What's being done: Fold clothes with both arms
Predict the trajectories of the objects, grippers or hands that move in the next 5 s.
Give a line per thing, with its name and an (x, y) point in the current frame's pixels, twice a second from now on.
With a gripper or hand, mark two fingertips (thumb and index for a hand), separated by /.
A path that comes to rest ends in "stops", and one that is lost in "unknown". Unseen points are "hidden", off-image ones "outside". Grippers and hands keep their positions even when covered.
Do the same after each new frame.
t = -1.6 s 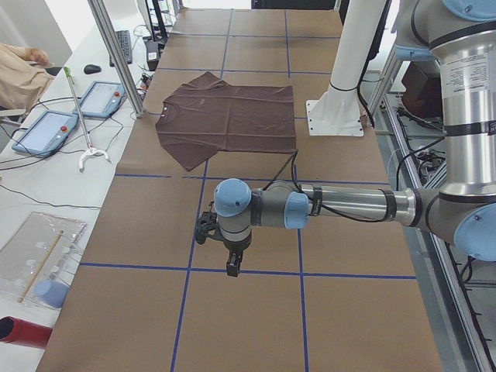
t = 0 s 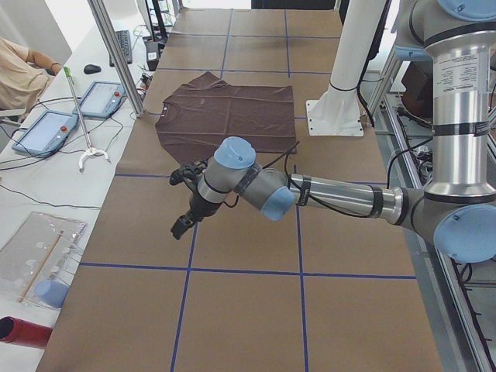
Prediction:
robot's left gripper: (176, 237)/(196, 221) (148, 195)/(171, 181) (166, 167)/(185, 153) (170, 163)/(188, 149) stops
robot's right gripper: (239, 1)/outside (228, 2)/outside (205, 19)/(207, 14) (197, 43)/(199, 39) (201, 65)/(203, 60) (207, 74)/(208, 69) (208, 76)/(209, 71) (208, 74)/(208, 74) (204, 74)/(204, 74) (200, 78)/(200, 78) (200, 87)/(200, 87)

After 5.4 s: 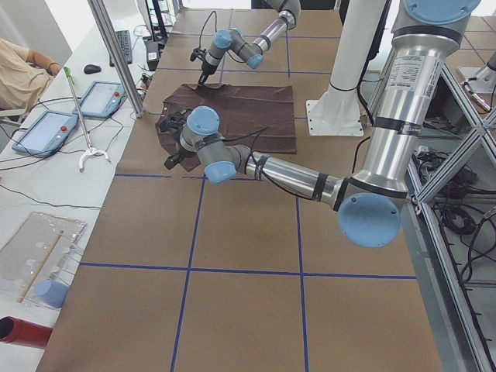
hand on the right: (57, 74)/(62, 73) (57, 74)/(62, 73) (57, 74)/(62, 73) (57, 74)/(62, 73) outside outside outside (3, 15)/(0, 9) outside outside outside
robot's left gripper: (171, 165)/(189, 152) (171, 166)/(190, 152) (179, 158)/(195, 143) (189, 156)/(194, 143) (180, 166)/(182, 156) (179, 170)/(181, 161) (180, 169)/(183, 160) (181, 169)/(184, 161) (185, 171)/(188, 163) (187, 169)/(189, 163) (189, 159)/(189, 158)
robot's right gripper: (199, 88)/(199, 88) (194, 90)/(197, 85) (189, 69)/(193, 61) (197, 38)/(198, 32) (201, 33)/(202, 27) stops

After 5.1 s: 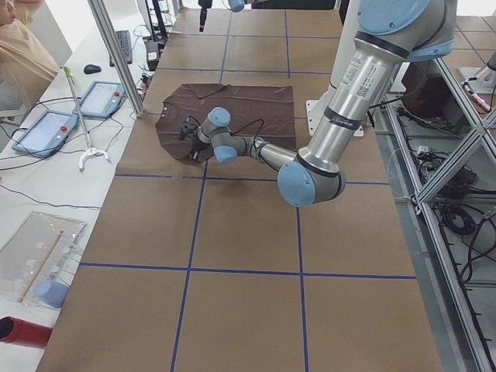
hand on the left: outside outside (7, 36)/(4, 33) (19, 53)/(15, 50) outside outside outside outside outside outside outside
hand on the right: outside outside (15, 24)/(11, 19) (13, 30)/(8, 25) outside outside outside outside (7, 27)/(2, 22) stops
robot's left gripper: (189, 157)/(190, 156) (197, 141)/(197, 140) (197, 133)/(197, 133) (196, 130)/(196, 129) (197, 130)/(198, 124) (209, 131)/(214, 117) (237, 138)/(242, 123) (272, 145)/(274, 129) (292, 150)/(292, 142) (295, 154)/(295, 146) (295, 155)/(295, 149)
robot's right gripper: (202, 33)/(203, 27) (202, 33)/(203, 27) (202, 33)/(202, 27) (202, 33)/(203, 27) (203, 35)/(204, 29) (217, 42)/(218, 36) (251, 58)/(253, 52) (273, 72)/(275, 66) stops

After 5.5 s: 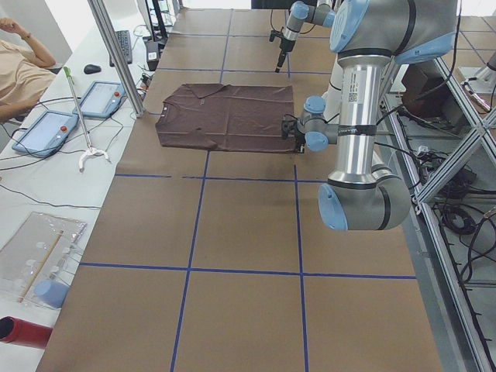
dark brown T-shirt: (226, 118) (226, 118) (226, 118) (226, 118) (226, 118) (228, 116) (231, 114) (236, 111) (240, 110) (243, 111) (236, 114)
hand on the left: outside outside outside outside outside outside outside outside (47, 69)/(53, 73) (64, 78)/(70, 84) (64, 77)/(70, 83)
robot's left gripper: (295, 152)/(295, 152) (295, 149)/(295, 149) (291, 146)/(291, 146) (289, 144)/(289, 144) (288, 145)/(288, 145) (288, 145)/(288, 145) (288, 145)/(288, 144) (292, 131)/(292, 131) (308, 96)/(308, 96) (290, 98)/(290, 97) (250, 103)/(250, 103)
robot's right gripper: (277, 73)/(278, 67) (278, 75)/(281, 69) (285, 80)/(289, 74) (289, 84)/(292, 80) (290, 89)/(293, 85) (291, 90)/(293, 86) (289, 87)/(289, 87) (288, 78)/(288, 78) (298, 52)/(298, 52) (284, 49)/(284, 49) (252, 48)/(253, 48)

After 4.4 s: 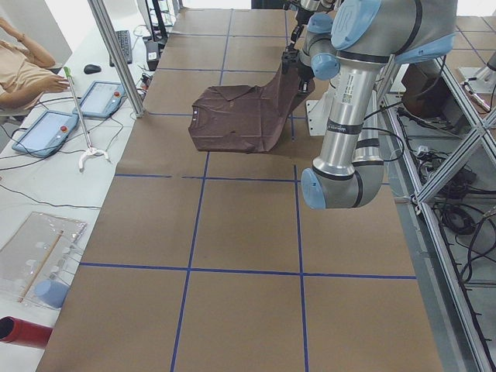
dark brown T-shirt: (245, 111) (238, 113) (231, 115) (227, 116) stops
robot's left gripper: (299, 96)/(299, 96) (260, 101)/(260, 101) (222, 116)/(222, 115) (202, 134)/(203, 134) (197, 137)/(197, 137) (195, 140)/(195, 140) (194, 143)/(197, 138) (214, 144)/(221, 130) (241, 150)/(243, 143) (252, 151)/(253, 144) (254, 151)/(255, 146)
robot's right gripper: (291, 49)/(291, 49) (261, 47)/(261, 47) (232, 60)/(232, 60) (215, 76)/(215, 76) (208, 76)/(208, 76) (208, 78)/(209, 78) (207, 80)/(210, 76) (206, 74)/(211, 67) stops

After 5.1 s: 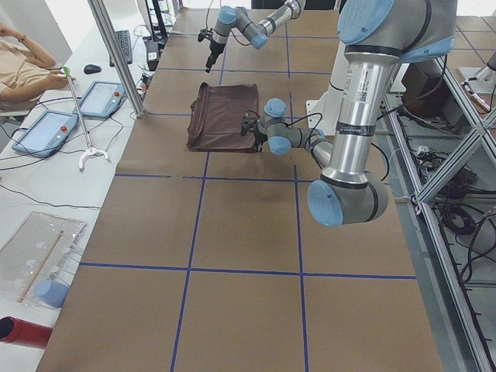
dark brown T-shirt: (224, 118) (218, 122) (213, 126) (207, 130) (198, 135) (194, 138) stops
reacher tool with green handle: (81, 121) (78, 124) (74, 126) (71, 128) (74, 127) (75, 126) (71, 125) (63, 122) (64, 121) (69, 121) (74, 122)
hand on the left: (63, 71)/(74, 78) (63, 74)/(73, 81) (63, 77)/(71, 83) (63, 80)/(69, 85) (57, 80)/(62, 86) (55, 80)/(62, 85) (55, 79)/(64, 82) (52, 76)/(60, 80) (51, 76)/(58, 80) stops
robot's left gripper: (254, 150)/(255, 146) (254, 149)/(254, 149) (223, 159)/(223, 159) (178, 163)/(178, 163) (157, 166)/(157, 166) (160, 163)/(165, 156) (166, 160)/(177, 147) (172, 160)/(181, 146) stops
robot's right gripper: (208, 73)/(213, 65) (208, 73)/(213, 65) (208, 73)/(213, 66) (208, 74)/(214, 66) (209, 75)/(214, 67) (206, 81)/(213, 74) (200, 99)/(204, 94) (203, 107)/(206, 103) stops

